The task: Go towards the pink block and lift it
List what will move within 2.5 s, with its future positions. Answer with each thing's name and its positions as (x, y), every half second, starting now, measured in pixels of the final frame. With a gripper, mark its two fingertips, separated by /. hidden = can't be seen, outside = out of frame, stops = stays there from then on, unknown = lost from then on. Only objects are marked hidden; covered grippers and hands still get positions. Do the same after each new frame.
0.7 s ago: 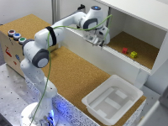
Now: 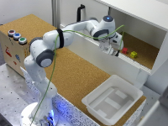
gripper: (115, 50)/(106, 47) (121, 49)/(111, 46) (125, 49)/(116, 46) (128, 50)/(119, 47) (130, 49)/(120, 46) (130, 50)/(122, 48)

